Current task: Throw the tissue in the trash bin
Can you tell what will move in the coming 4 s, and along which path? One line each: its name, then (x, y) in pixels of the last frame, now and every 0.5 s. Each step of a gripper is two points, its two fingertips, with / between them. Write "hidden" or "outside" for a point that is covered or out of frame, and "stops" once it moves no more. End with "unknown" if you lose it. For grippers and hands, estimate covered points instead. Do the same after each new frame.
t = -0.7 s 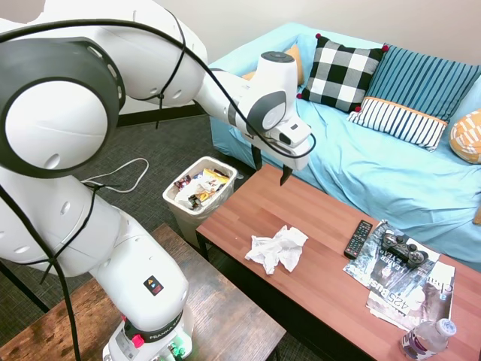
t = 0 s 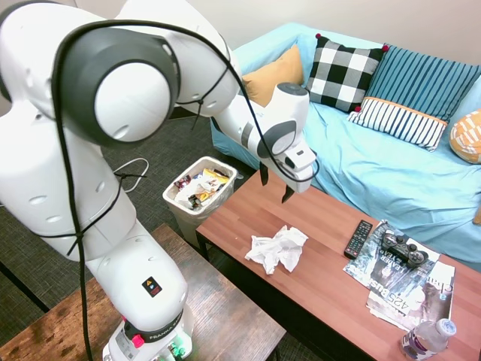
crumpled white tissue: (277, 249) (277, 249) (277, 249) (277, 249) (277, 250) (278, 251) (268, 215) (237, 177) (207, 176)
robot gripper: (265, 185)/(283, 202) (270, 203)/(286, 221) (276, 221)/(290, 239) (279, 232)/(291, 249) (281, 237)/(288, 247) (284, 236)/(287, 242) (272, 199)/(274, 202) (237, 160)/(240, 162) (205, 160)/(208, 162)

